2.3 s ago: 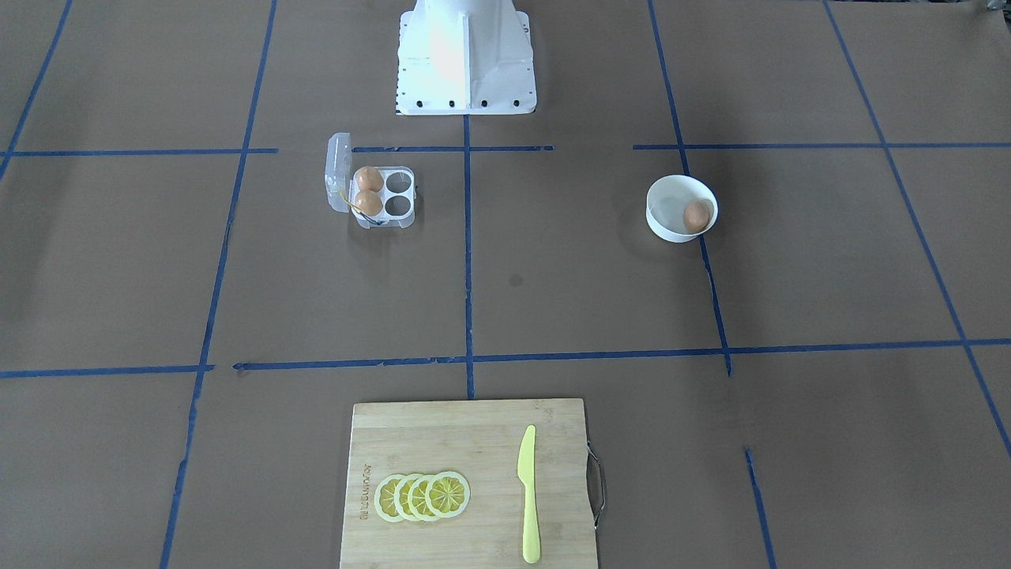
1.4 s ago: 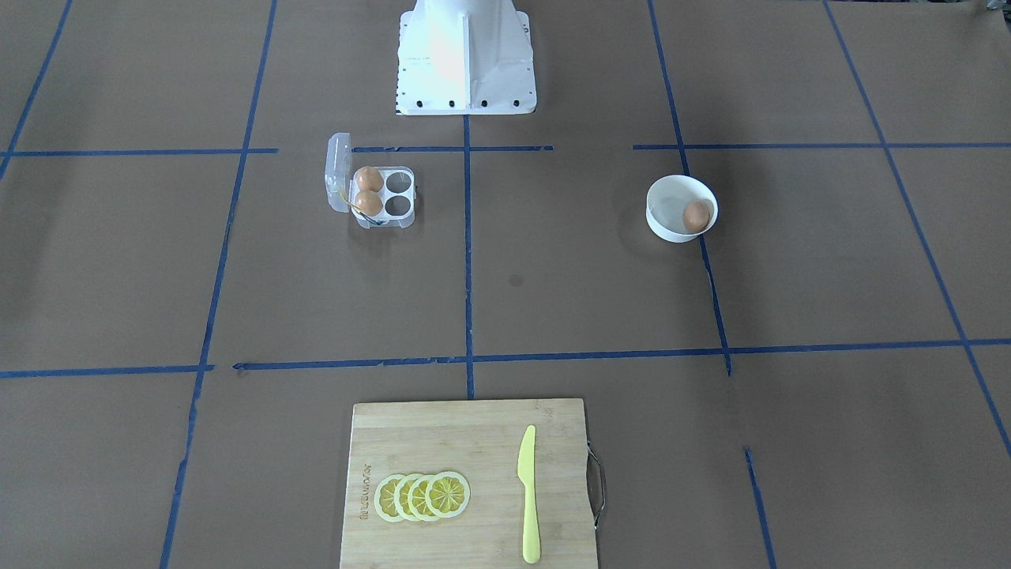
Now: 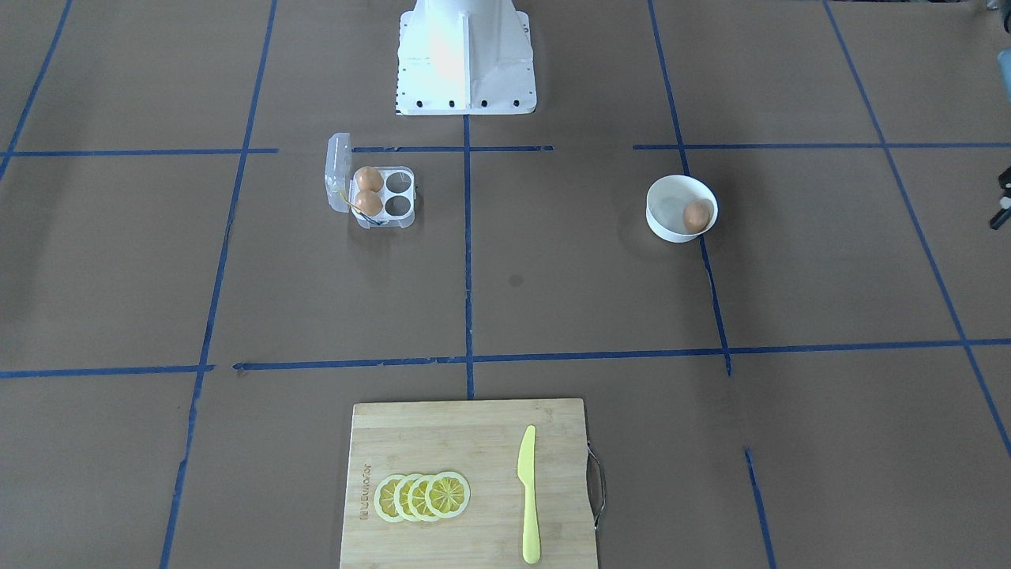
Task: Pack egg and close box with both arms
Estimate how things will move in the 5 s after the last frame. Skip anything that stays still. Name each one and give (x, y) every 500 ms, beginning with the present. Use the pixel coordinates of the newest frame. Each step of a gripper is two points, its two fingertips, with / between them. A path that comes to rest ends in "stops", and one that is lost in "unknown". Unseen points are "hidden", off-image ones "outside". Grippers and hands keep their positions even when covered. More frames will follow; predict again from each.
brown egg: (695, 215) (695, 215) (695, 215) (695, 215) (695, 215) (695, 215) (690, 214) (684, 212) (678, 210) stops
robot's left gripper: outside/(987, 229) (908, 259)/(847, 223) (814, 235)/(769, 204) (747, 221)/(705, 199) (710, 210)/(673, 194) (708, 213)/(672, 198) (710, 219)/(674, 206) (699, 224)/(665, 211) (694, 223)/(660, 210) (687, 218)/(654, 205) (679, 216)/(656, 207)

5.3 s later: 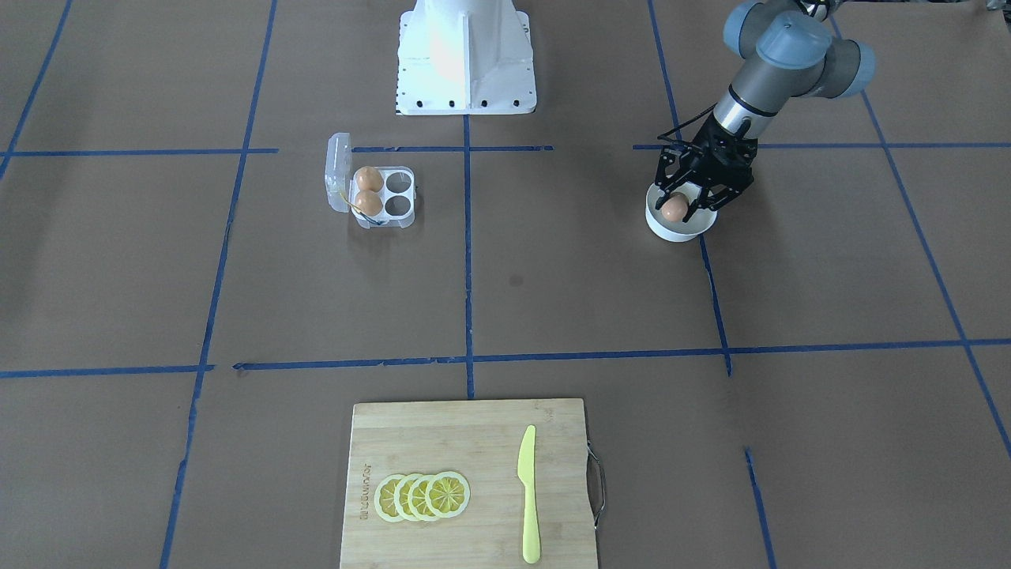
brown egg: (675, 207) (623, 210) (571, 213) (515, 210) (449, 189) (388, 171) (384, 169) (392, 190) (395, 198) stops
robot's left gripper: (683, 220)/(660, 208) (685, 232)/(660, 214) (583, 240)/(560, 216) (478, 226)/(462, 202) (410, 203)/(397, 182) (390, 189)/(378, 168) (388, 188)/(377, 167) (394, 191)/(374, 153) (400, 202)/(377, 160) (444, 242)/(417, 197) (598, 280)/(548, 237)

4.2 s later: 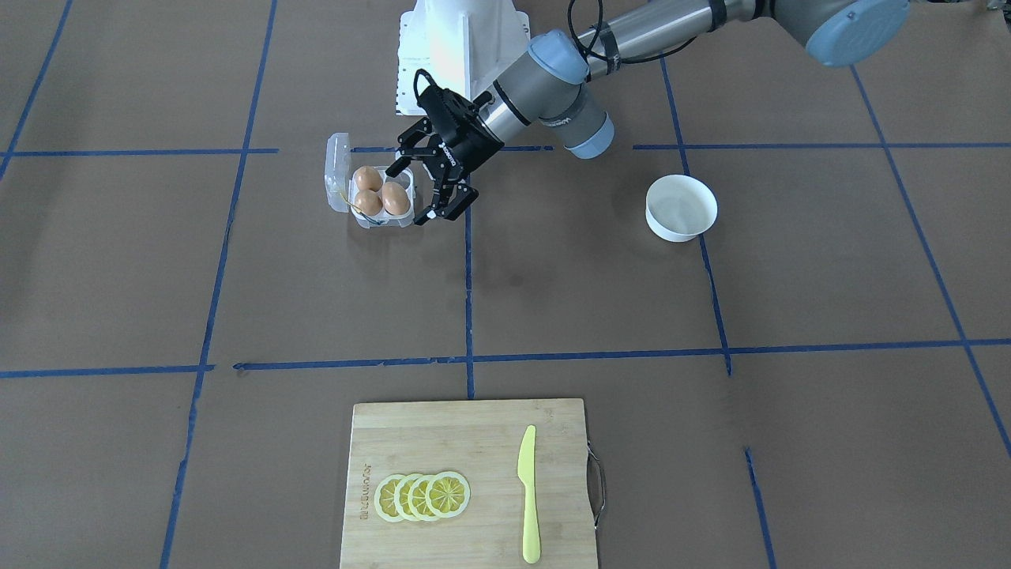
robot's left gripper: (414, 221)/(391, 178) (495, 260)/(461, 214) (728, 299)/(660, 262) (978, 310)/(896, 293) outside outside outside outside outside stops
robot's right gripper: outside outside outside outside outside outside (150, 219)/(109, 229) (292, 202)/(282, 203) (366, 181)/(354, 184) (357, 188)/(342, 192) (255, 226)/(229, 231)

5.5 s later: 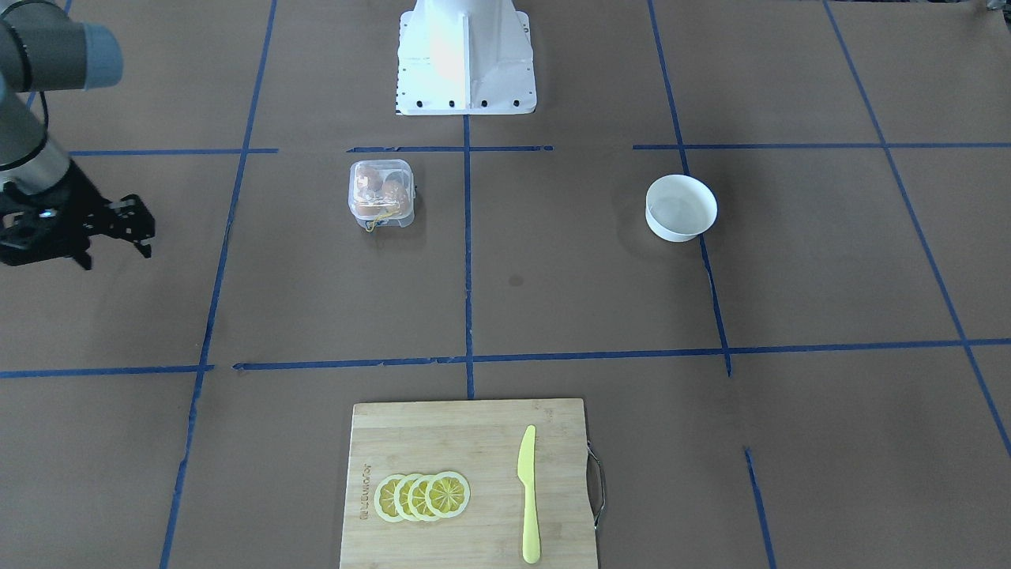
robot's right gripper: (112, 258)/(47, 270) outside outside outside outside outside outside outside stops

